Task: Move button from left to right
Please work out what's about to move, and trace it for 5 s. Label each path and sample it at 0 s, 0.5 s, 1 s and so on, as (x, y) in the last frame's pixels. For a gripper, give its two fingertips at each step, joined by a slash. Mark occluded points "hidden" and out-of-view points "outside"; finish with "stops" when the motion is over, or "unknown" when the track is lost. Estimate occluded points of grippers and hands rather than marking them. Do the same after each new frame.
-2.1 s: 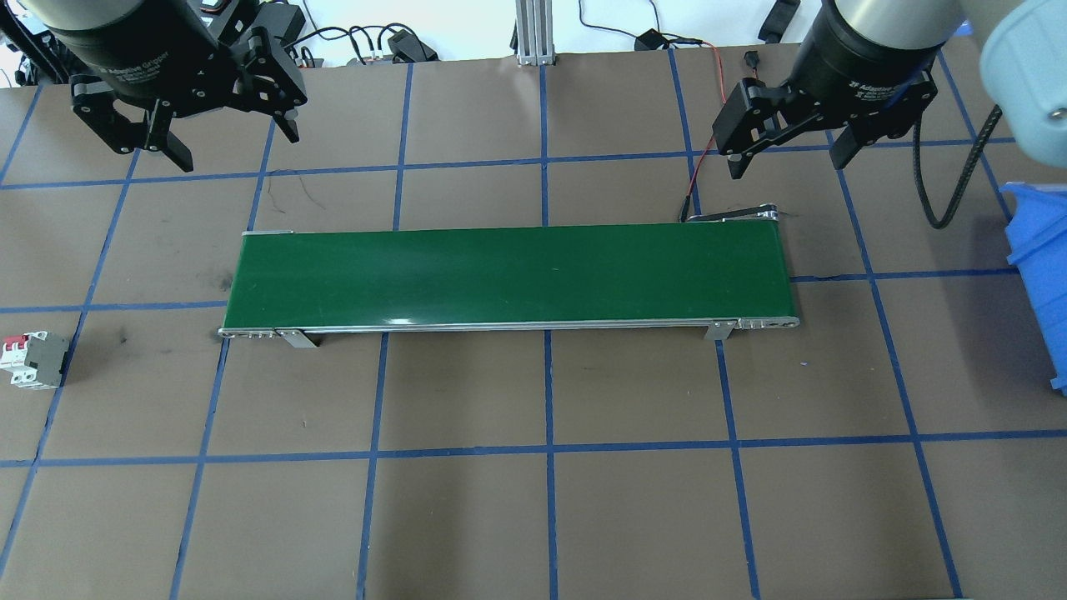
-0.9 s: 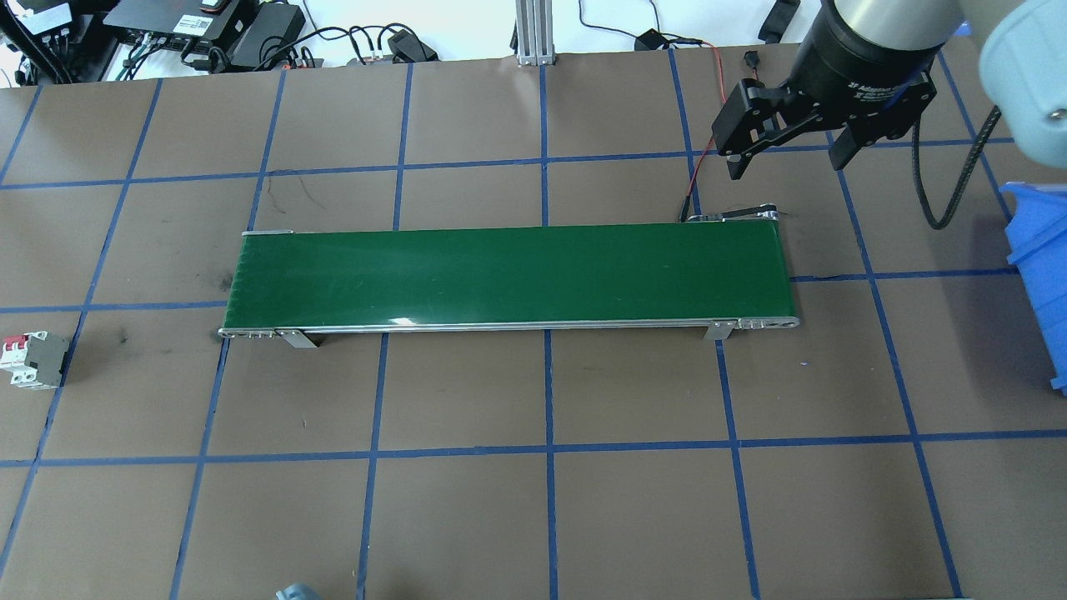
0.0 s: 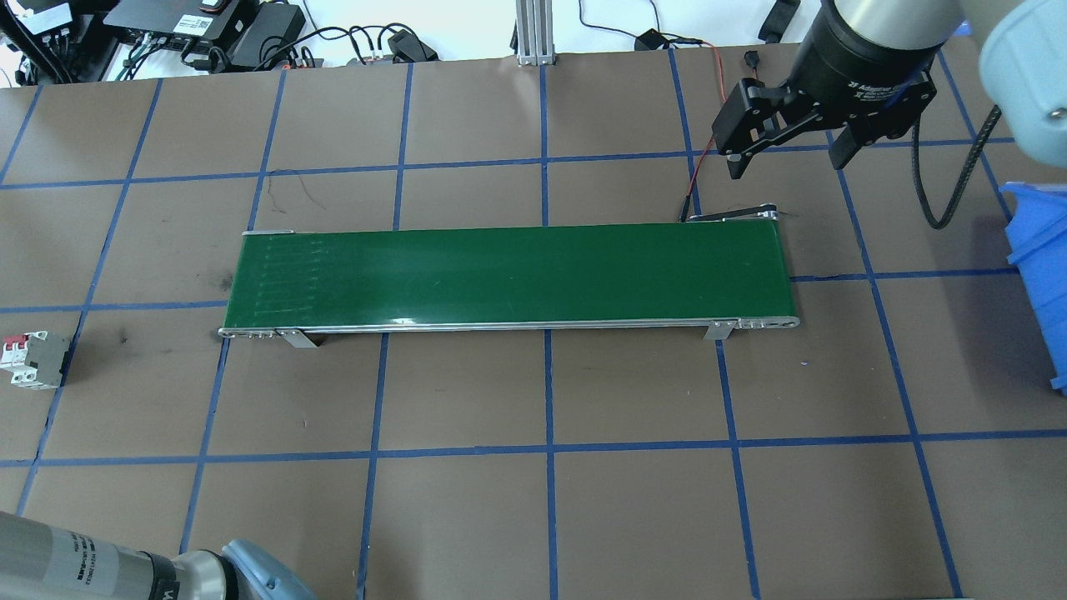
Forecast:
green push button with white and orange base: hidden hidden hidden hidden hidden hidden hidden hidden hidden (78, 240) (137, 251)
robot's left gripper: outside outside outside outside outside outside outside outside outside (19, 228)/(20, 227) (155, 260)/(155, 259)

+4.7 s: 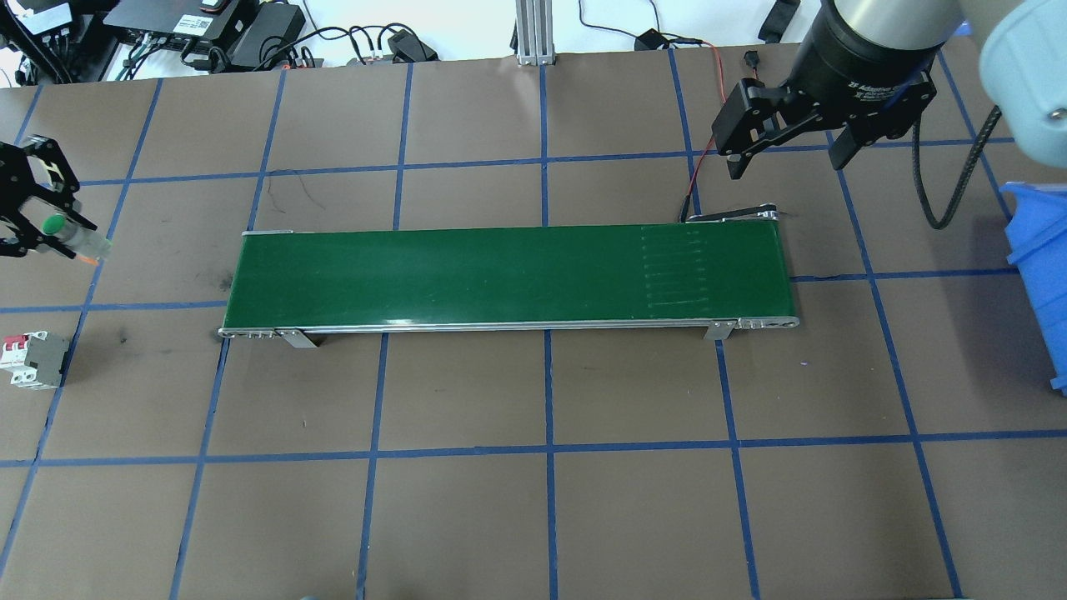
green push button with white and orange base: (78, 240) (169, 257) (237, 266) (264, 273) (288, 276) (327, 276) (371, 275) (415, 274) (456, 272) (500, 272) (547, 270)
robot's left gripper: (77, 243)/(78, 242) (188, 259)/(188, 259) (247, 269)/(247, 269) (266, 281)/(269, 272) (246, 303)/(265, 249) (240, 302)/(259, 251) (215, 249)/(257, 199) (220, 175)/(294, 137) (203, 118)/(298, 93) (225, 117)/(320, 90) (229, 114)/(325, 100)
robot's right gripper: (735, 170)/(830, 162) (735, 170)/(830, 162) (735, 170)/(830, 162) (735, 170)/(830, 162) (734, 170)/(829, 162) (733, 170)/(827, 163) (706, 184)/(789, 177) (689, 227)/(757, 219) (674, 237)/(740, 232) (660, 234)/(727, 235) (633, 232)/(701, 239)

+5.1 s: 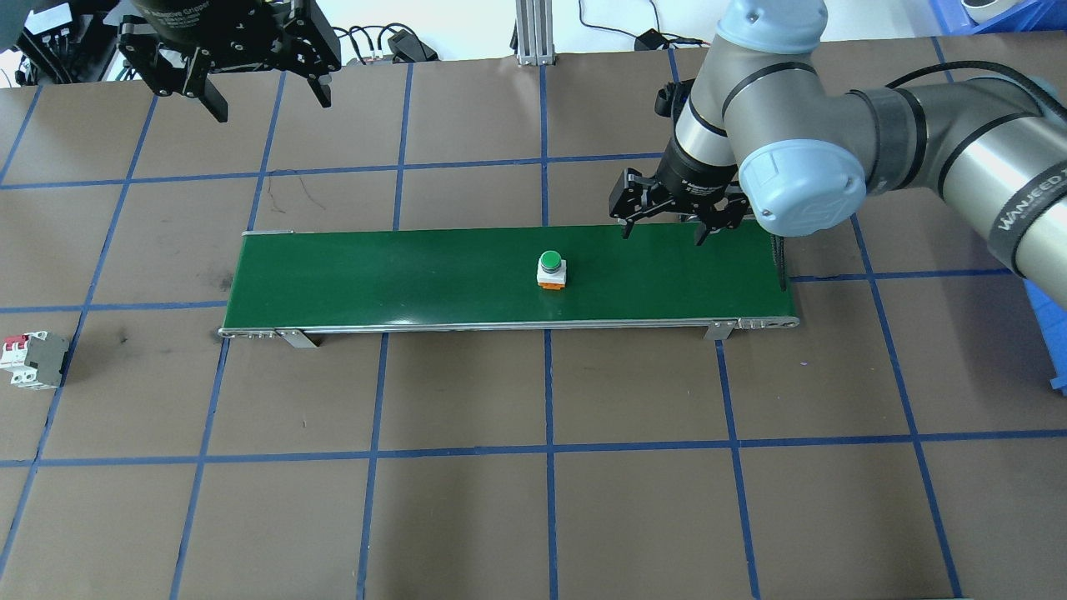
green push button with white and orange base: (552, 270) (596, 270) (641, 269) (707, 247) (850, 210) (980, 188) hidden hidden hidden hidden hidden
robot's left gripper: (229, 115)/(324, 100) (218, 113)/(317, 102) (215, 109)/(314, 101) (219, 116)/(317, 107) (212, 115)/(312, 106) (206, 138)/(308, 129) (208, 142)/(310, 134) (203, 140)/(306, 132) stops
robot's right gripper: (629, 232)/(697, 240) (590, 232)/(655, 243) (635, 269)/(647, 269) (681, 269)/(681, 269) (828, 204)/(828, 204) (1048, 201)/(1048, 201) outside outside outside outside outside

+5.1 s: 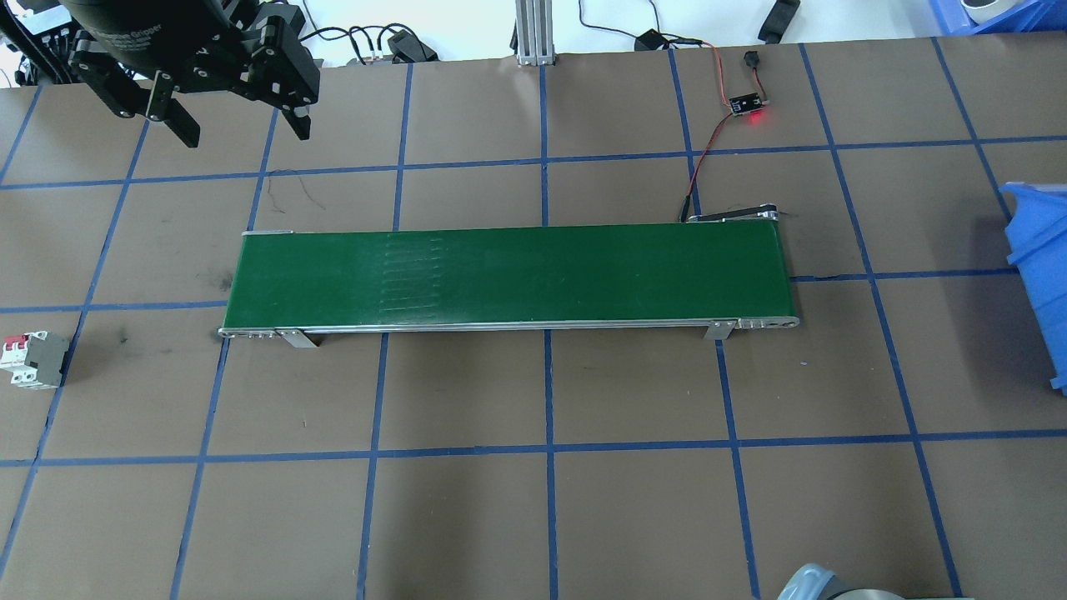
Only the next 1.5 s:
robot's right gripper: outside (958, 177)/(1037, 135) (736, 188)/(829, 161) (689, 205)/(783, 184)

